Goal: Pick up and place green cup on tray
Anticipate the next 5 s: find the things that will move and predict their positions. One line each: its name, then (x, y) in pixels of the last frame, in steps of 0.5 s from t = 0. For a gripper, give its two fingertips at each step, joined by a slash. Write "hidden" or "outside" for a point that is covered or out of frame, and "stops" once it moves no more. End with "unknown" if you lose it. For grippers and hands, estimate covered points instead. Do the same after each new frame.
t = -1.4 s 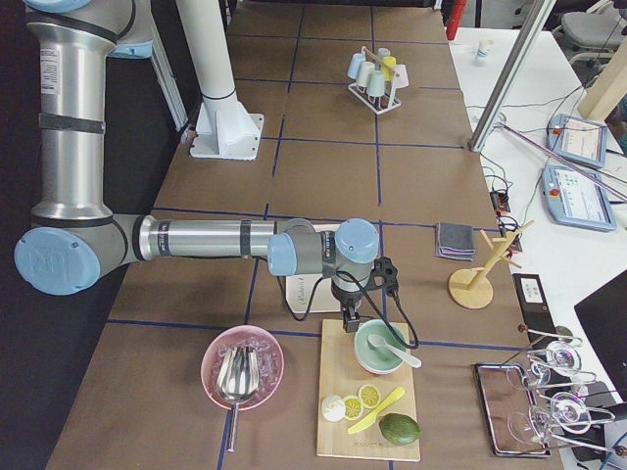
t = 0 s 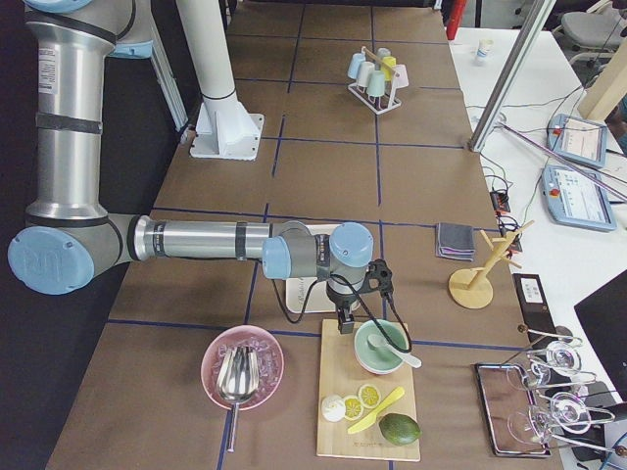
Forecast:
cream rectangular tray: (321, 267) (321, 267) (321, 267) (321, 267) (321, 267) (321, 267) (321, 267) (321, 267) (323, 257) (329, 229) (331, 190)
robot's right gripper: (336, 295)/(342, 327) (335, 289)/(340, 320) (331, 283)/(332, 311) (324, 287)/(325, 312) (319, 293)/(319, 316) (316, 298)/(316, 318) (315, 303)/(315, 318) (314, 308)/(314, 318) (314, 311)/(314, 313) (321, 275)/(321, 276) (326, 221)/(327, 222)

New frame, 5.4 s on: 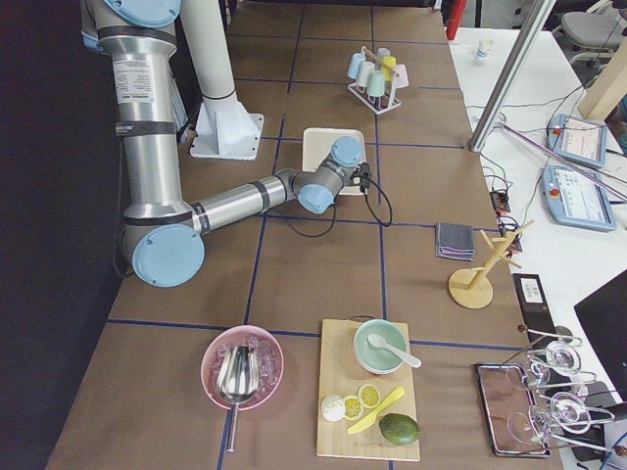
cream rectangular tray: (333, 161) (328, 138) stops
robot's left gripper: outside/(343, 2) outside/(344, 2) outside/(342, 2) outside/(341, 2) outside outside/(343, 1) (358, 8)/(345, 17) (361, 26)/(345, 36) (360, 46)/(345, 55) (363, 48)/(346, 59) (368, 45)/(349, 56)
robot's right gripper: (325, 186)/(325, 187) (319, 160)/(319, 162) (313, 158)/(312, 159) (313, 157)/(312, 160) (334, 144)/(329, 163) (356, 165)/(350, 188) (356, 186)/(352, 212) (357, 194)/(352, 220) (355, 216)/(352, 243) (352, 226)/(349, 254) (349, 231)/(345, 259)

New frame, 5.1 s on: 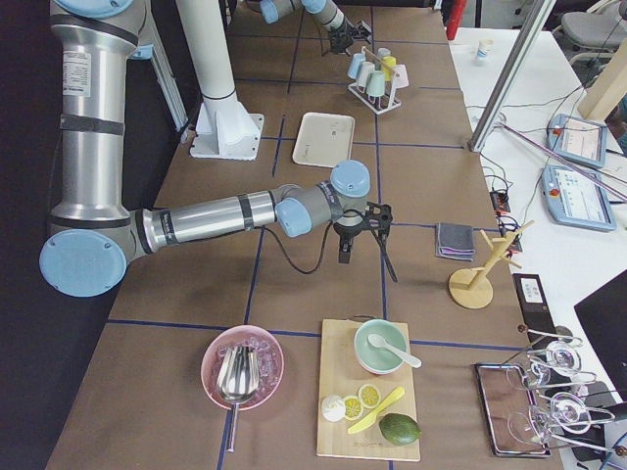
robot's left gripper: (369, 44)/(350, 55) (375, 55)/(358, 64) (380, 68)/(365, 71) (384, 80)/(369, 78) (382, 84)/(367, 80) (380, 86)/(364, 81) (379, 88)/(363, 83) (380, 89)/(364, 84) (384, 89)/(368, 85) stops
robot's right gripper: (348, 233)/(344, 261) (343, 240)/(337, 269) (343, 248)/(336, 277) stops

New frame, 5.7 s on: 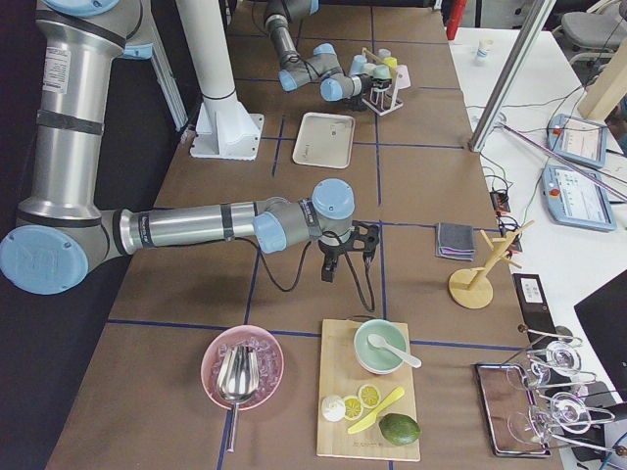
pale green cup: (382, 77) (379, 57) (370, 61) (360, 70) (349, 83) (341, 95) (335, 105) (330, 113) (331, 118) (331, 122) (331, 126)
robot's left gripper: (388, 82)/(377, 80) (387, 62)/(375, 60) (378, 51)/(365, 56) (369, 67)/(357, 79) (361, 82)/(349, 92) (350, 98)/(338, 105) (339, 109)/(327, 116) (337, 118)/(325, 124) (337, 122)/(326, 129) stops

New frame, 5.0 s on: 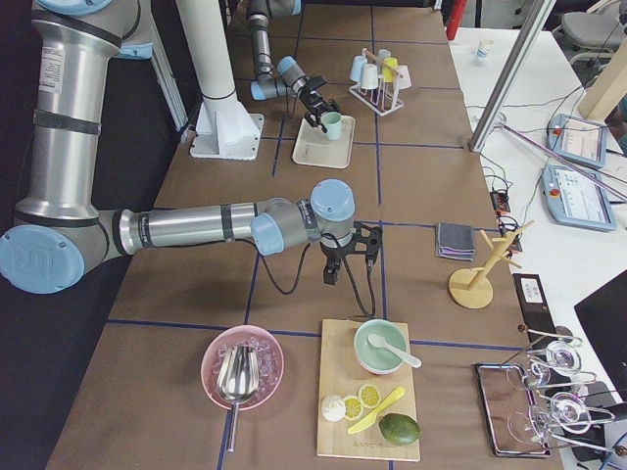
robot's left gripper: (340, 125)/(326, 134) (340, 126)/(326, 135) (341, 125)/(325, 135) (345, 111)/(328, 124) (353, 86)/(336, 100) (377, 67)/(364, 81) (379, 34)/(371, 48) (362, 7)/(357, 18) outside/(350, 0) outside outside
robot's right gripper: (342, 249)/(334, 278) (342, 249)/(334, 279) (342, 249)/(334, 279) (342, 249)/(334, 279) (341, 251)/(334, 281) (340, 256)/(333, 287) (338, 258)/(331, 289) (336, 265)/(331, 297) (328, 281)/(326, 315) (320, 288)/(320, 323) (317, 284)/(319, 318)

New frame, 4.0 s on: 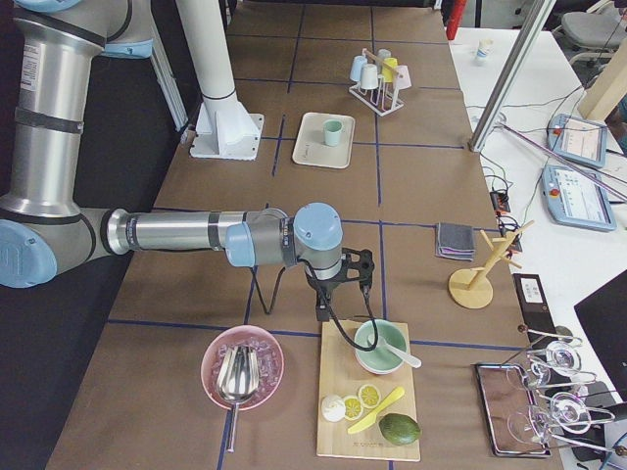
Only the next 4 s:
robot's right gripper: (329, 280)/(327, 314) (320, 288)/(321, 322) (317, 284)/(319, 318) stops

